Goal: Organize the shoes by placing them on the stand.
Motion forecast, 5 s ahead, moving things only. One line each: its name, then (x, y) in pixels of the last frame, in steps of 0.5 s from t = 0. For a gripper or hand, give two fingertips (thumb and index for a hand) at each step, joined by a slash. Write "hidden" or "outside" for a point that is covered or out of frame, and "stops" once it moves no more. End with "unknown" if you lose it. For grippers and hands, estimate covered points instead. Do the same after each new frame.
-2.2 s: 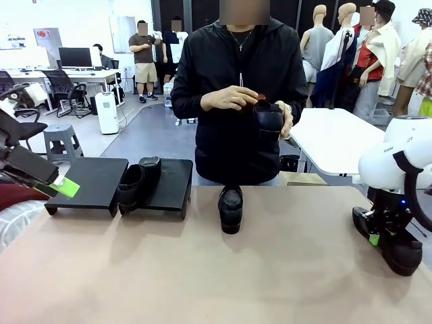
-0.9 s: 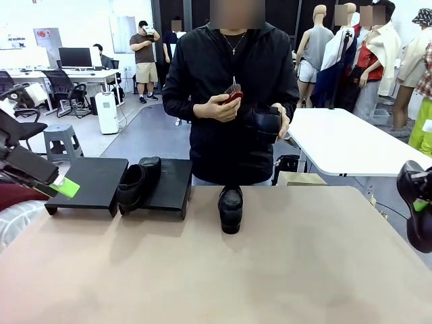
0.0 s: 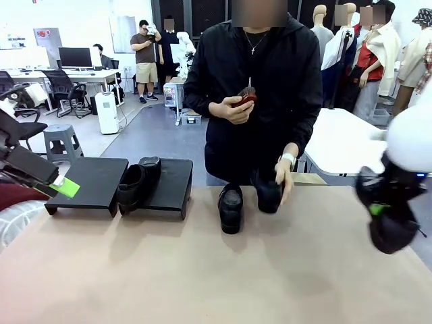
black leather shoe: (386, 212) (419, 200) (422, 198) (342, 221) (255, 277) (210, 284) (199, 271) (196, 272) (194, 272) stops
black leather shoe: (267, 190) (262, 211) (262, 211) (262, 211) hidden hidden hidden hidden hidden (262, 211) (262, 211)
red-brown shoe brush: (244, 99) (245, 102) (235, 124) hidden hidden hidden hidden hidden hidden hidden hidden
hand on the left: (242, 99)/(253, 102) (242, 102)/(254, 106) (234, 123)/(244, 130) (205, 173)/(204, 181) outside outside (192, 182)/(189, 190) (197, 182)/(193, 191) (204, 184)/(200, 192) (212, 185)/(207, 193) (214, 184)/(208, 193)
hand on the right: (278, 182)/(281, 204) (272, 208)/(277, 229) (279, 184)/(279, 193) (276, 184)/(278, 192) outside outside outside outside outside (281, 186)/(286, 194) (281, 186)/(285, 194)
robot's right gripper: (372, 210)/(371, 210) (414, 203)/(413, 203) (426, 201)/(424, 201) (338, 211)/(336, 211) (249, 285)/(247, 285) (197, 284)/(195, 284) (190, 270)/(189, 270) (198, 267)/(183, 265) (300, 214)/(273, 200) (415, 204)/(387, 180) (403, 206)/(374, 184)

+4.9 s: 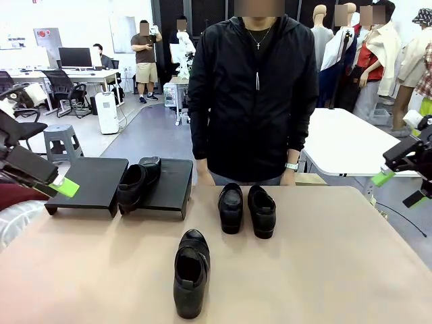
black leather shoe: (192, 273) (192, 273) (192, 273) (192, 273) (192, 273) (192, 273) (192, 273) (192, 273) (190, 273) (189, 271) (183, 251)
robot's left gripper: (73, 192)/(58, 191) (73, 192)/(58, 191) (76, 191)/(61, 191) (169, 226)/(137, 220) (172, 241)/(134, 239) (179, 247)/(142, 244) (182, 272)/(147, 268) (183, 273)/(150, 271) (180, 271)/(159, 270) (177, 268)/(173, 267) (179, 251)/(177, 251)

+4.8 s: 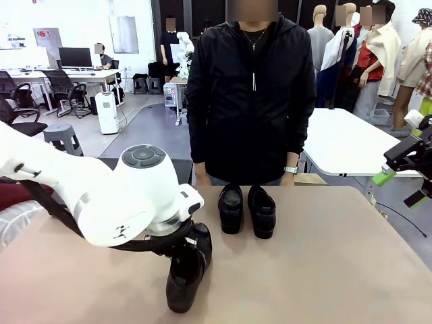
black leather shoe: (189, 267) (175, 225) (159, 199) (163, 202) (168, 169) (168, 171) (168, 175) (167, 172) (167, 182) stops
robot's left gripper: (178, 262)/(176, 262) (163, 223)/(161, 223) (145, 196)/(143, 196) (150, 201)/(148, 201) (157, 167)/(156, 166) (143, 166)/(142, 166) (159, 176)/(158, 176) (157, 172)/(156, 172) (164, 172)/(153, 172) (176, 168)/(152, 168) (194, 194)/(164, 193)

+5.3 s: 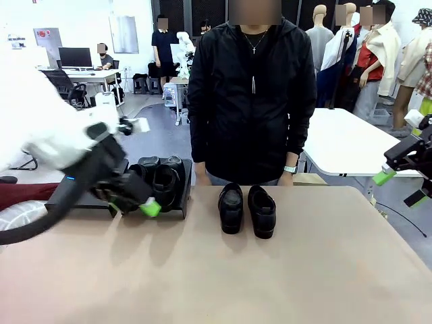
robot's left gripper: (162, 210)/(134, 207) (81, 179)/(57, 183) (33, 156)/(8, 174) (48, 160)/(22, 175) stops
robot's right gripper: (404, 205)/(375, 183) (404, 205)/(375, 183) (404, 205)/(375, 183) (404, 205)/(375, 183) (404, 205)/(375, 183) (359, 203)/(328, 187) (256, 208)/(225, 206) (261, 206)/(230, 201) (249, 200)/(221, 194) (252, 200)/(226, 193) (249, 204)/(223, 198)

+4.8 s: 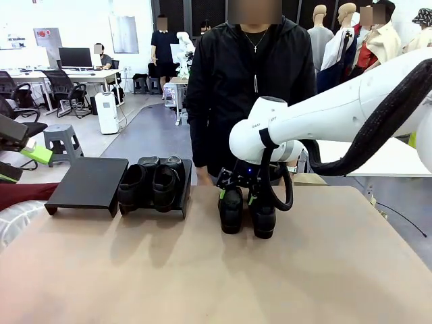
black leather shoe: (231, 209) (231, 209) (231, 209) (228, 209) (223, 206) (225, 217) (241, 255) (223, 273) (186, 273) (169, 271) (169, 271)
robot's right gripper: (249, 202)/(224, 196) (249, 204)/(224, 197) (244, 206)/(228, 202) (238, 206)/(235, 205) (233, 203)/(232, 202) (238, 201)/(237, 201) (263, 256)/(262, 255) (256, 262)/(255, 262) (189, 280)/(188, 279) (180, 270)/(178, 270) (190, 262)/(172, 256)

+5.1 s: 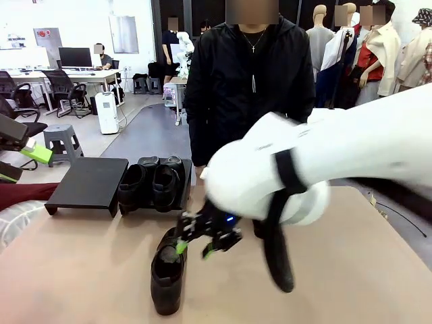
robot's left gripper: (47, 158)/(21, 173) (47, 158)/(21, 173) (47, 158)/(21, 173) (47, 158)/(21, 173) (47, 158)/(21, 173) (84, 183)/(50, 192) (187, 247)/(146, 249) (189, 248)/(149, 250) (204, 254)/(169, 256) (202, 275)/(167, 274) (198, 278)/(177, 278)
robot's right gripper: (202, 256)/(181, 249) (322, 226)/(293, 203) (361, 217)/(335, 195) (365, 220)/(340, 196) stops

